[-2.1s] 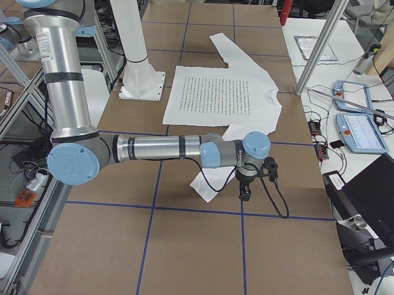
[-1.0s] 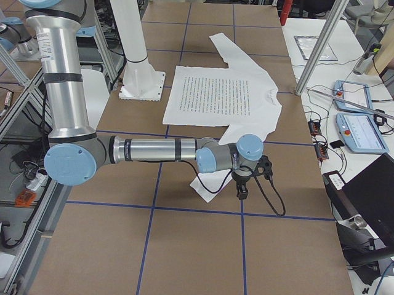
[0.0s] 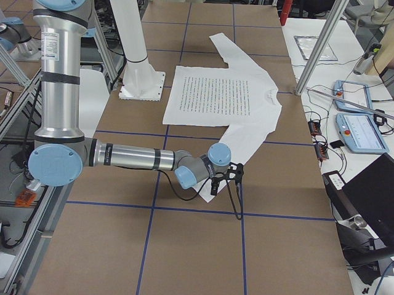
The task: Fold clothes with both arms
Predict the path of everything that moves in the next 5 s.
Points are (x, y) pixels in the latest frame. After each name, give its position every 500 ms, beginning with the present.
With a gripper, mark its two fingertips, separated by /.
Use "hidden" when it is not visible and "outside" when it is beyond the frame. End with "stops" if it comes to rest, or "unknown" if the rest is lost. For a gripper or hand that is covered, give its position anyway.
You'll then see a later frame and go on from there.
white long-sleeved printed shirt: (231, 104) (231, 104) (231, 104) (231, 104) (231, 104) (231, 104) (231, 104) (231, 104) (231, 103) (231, 100) (229, 97)
robot's right gripper: (218, 173)/(215, 191) (211, 175)/(206, 192) (207, 181)/(201, 197) (205, 183)/(198, 198) (202, 186)/(196, 200) (200, 190)/(197, 197) (200, 192)/(200, 192) (204, 186)/(203, 186) (223, 161)/(223, 161) (246, 119)/(246, 119) (253, 82)/(253, 82)

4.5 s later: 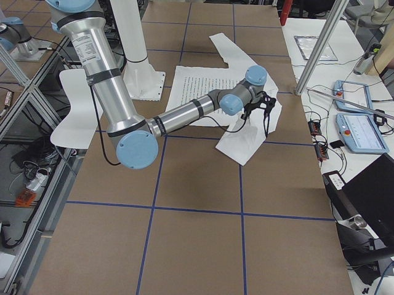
white long-sleeved printed shirt: (231, 100) (229, 97) (226, 94) stops
robot's left gripper: outside outside outside outside outside outside outside outside outside/(235, 3) (234, 13)/(231, 17) (229, 22)/(227, 26)
robot's right gripper: (247, 118)/(247, 118) (253, 81)/(253, 81) (251, 67)/(251, 67) (245, 63)/(245, 63) (237, 60)/(237, 60) (232, 59)/(232, 59) (229, 58)/(229, 58) (229, 56)/(228, 61) (235, 51)/(231, 61) (248, 66)/(241, 78) (250, 82)/(242, 95)

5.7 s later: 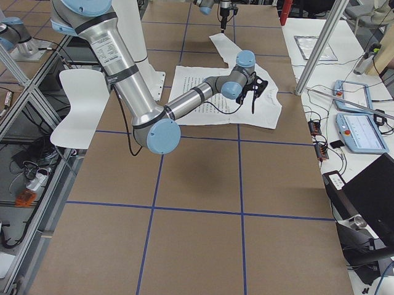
robot's left gripper: (224, 31)/(222, 34) (223, 32)/(221, 35) (222, 33)/(220, 36) (221, 34)/(220, 36) (221, 35)/(221, 35) (224, 35)/(224, 35) (232, 44)/(232, 44) (237, 68)/(237, 68) (232, 87)/(233, 87) (223, 98)/(223, 98) (219, 102)/(219, 102)
robot's right gripper: (250, 91)/(242, 104) (251, 91)/(242, 104) (250, 92)/(242, 104) (250, 92)/(241, 104) (250, 93)/(242, 105) (251, 96)/(242, 108) (253, 108)/(245, 121) (251, 120)/(245, 134) (251, 124)/(244, 138) stops

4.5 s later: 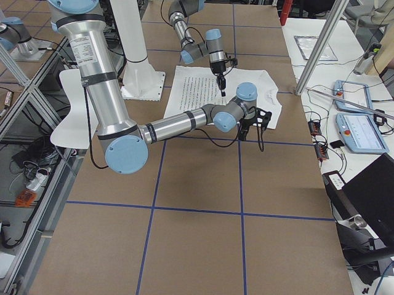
robot's left gripper: (223, 98)/(223, 98) (219, 102)/(219, 102) (220, 103)/(220, 103) (222, 103)/(223, 103) (226, 104)/(227, 104) (229, 102)/(232, 102) (231, 91)/(233, 92) (224, 67)/(224, 69) (221, 59)/(221, 60) stops
robot's right gripper: (250, 125)/(244, 140) (250, 125)/(244, 140) (250, 126)/(244, 140) (250, 126)/(244, 140) (250, 125)/(244, 140) (248, 121)/(241, 135) (229, 107)/(221, 119) (201, 106)/(191, 117) (183, 111)/(173, 120) (176, 113)/(165, 121) (171, 116)/(162, 123)

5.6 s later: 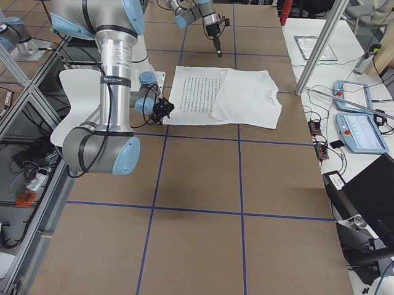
robot's left gripper: (221, 56)/(221, 58) (221, 56)/(221, 57) (220, 55)/(220, 56) (204, 54)/(205, 56) (182, 63)/(183, 65) (176, 64)/(177, 67) (176, 65)/(177, 68) (177, 65)/(178, 68) (177, 66)/(178, 68) (178, 67)/(178, 67) (178, 65)/(178, 65)
robot's right gripper: (169, 118)/(161, 125) (167, 121)/(162, 124) (164, 121)/(164, 121) (165, 116)/(165, 116) stops

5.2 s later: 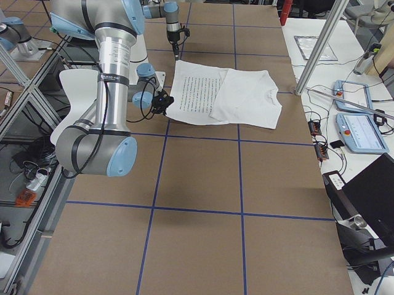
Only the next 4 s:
white long-sleeved printed shirt: (223, 96) (219, 94) (216, 92) (217, 92) (221, 92) (229, 93) (236, 94) (238, 94) (240, 94)
robot's left gripper: (177, 61)/(177, 61) (175, 55)/(175, 55) (170, 52)/(170, 52) (171, 50)/(171, 50) (194, 50)/(194, 50) (218, 49)/(218, 49) (234, 53)/(234, 53) (246, 57)/(246, 57) (252, 61)/(252, 61)
robot's right gripper: (165, 115)/(165, 115) (164, 112)/(164, 112) (163, 109)/(162, 109) (166, 106)/(166, 106) (182, 104)/(182, 105) (206, 108)/(206, 109) (233, 109)/(232, 109) (248, 114)/(248, 114) (256, 117)/(256, 118)

